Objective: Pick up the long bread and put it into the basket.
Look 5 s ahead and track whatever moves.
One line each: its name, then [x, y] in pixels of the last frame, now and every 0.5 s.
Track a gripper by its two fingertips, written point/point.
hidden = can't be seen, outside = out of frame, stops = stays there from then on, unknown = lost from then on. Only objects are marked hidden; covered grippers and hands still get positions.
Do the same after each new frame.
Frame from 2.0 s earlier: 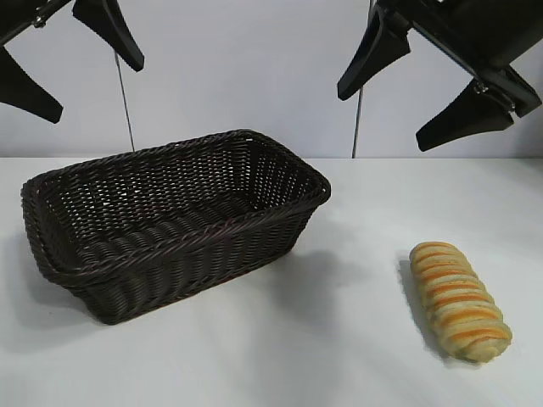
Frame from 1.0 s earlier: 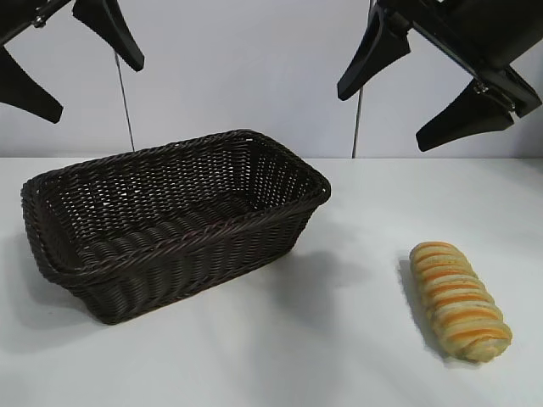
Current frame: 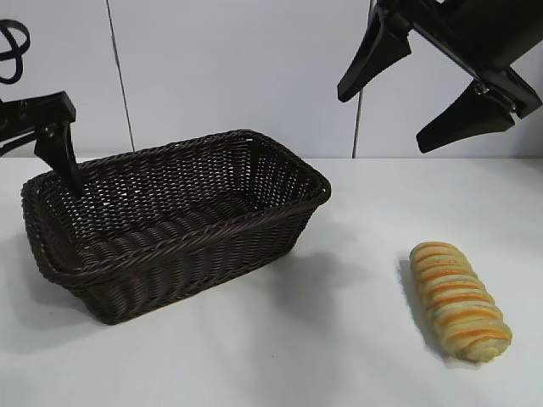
dark wicker basket: [176, 225] [176, 225] [190, 223] [219, 191] [242, 213] [246, 224] [247, 226] stops
left gripper: [0, 225]/[80, 196] [23, 289]/[113, 248] [65, 264]/[96, 249] [100, 219]/[116, 210] [123, 235]/[138, 227] [129, 245]/[145, 238] [99, 205]/[137, 200] [60, 155]/[126, 152] [31, 116]/[118, 116] outside outside

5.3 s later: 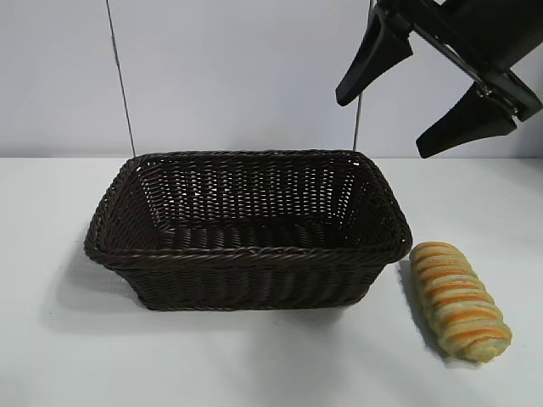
long striped bread: [459, 302] [459, 302] [459, 302] [459, 302] [459, 302] [459, 302] [459, 302] [460, 303] [462, 276] [469, 191] [408, 159]
right gripper: [340, 104]/[421, 156] [340, 105]/[421, 156] [340, 106]/[421, 156] [342, 111]/[423, 159] [363, 134]/[446, 171] [420, 188]/[510, 198] [443, 234]/[524, 231] [441, 273]/[499, 269] [443, 273]/[484, 268] [454, 190]/[490, 182] [398, 162]/[426, 150]

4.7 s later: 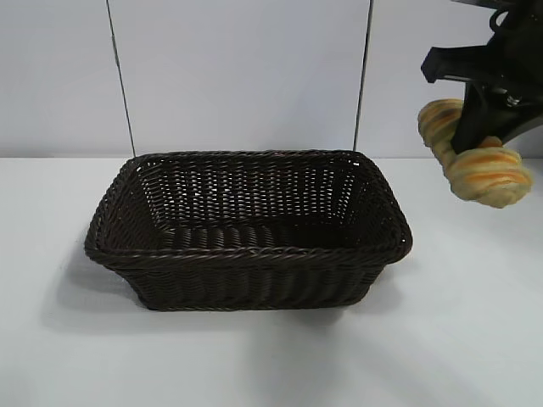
long striped bread: [473, 153] [357, 163] [293, 194] [285, 187] [262, 233] stops
right gripper: [458, 153]/[492, 144] [351, 169]/[374, 155] [298, 217]/[314, 199] [280, 211]/[312, 202] [252, 99]/[321, 83] [370, 49]/[453, 43] [498, 62]/[541, 51] outside outside outside outside

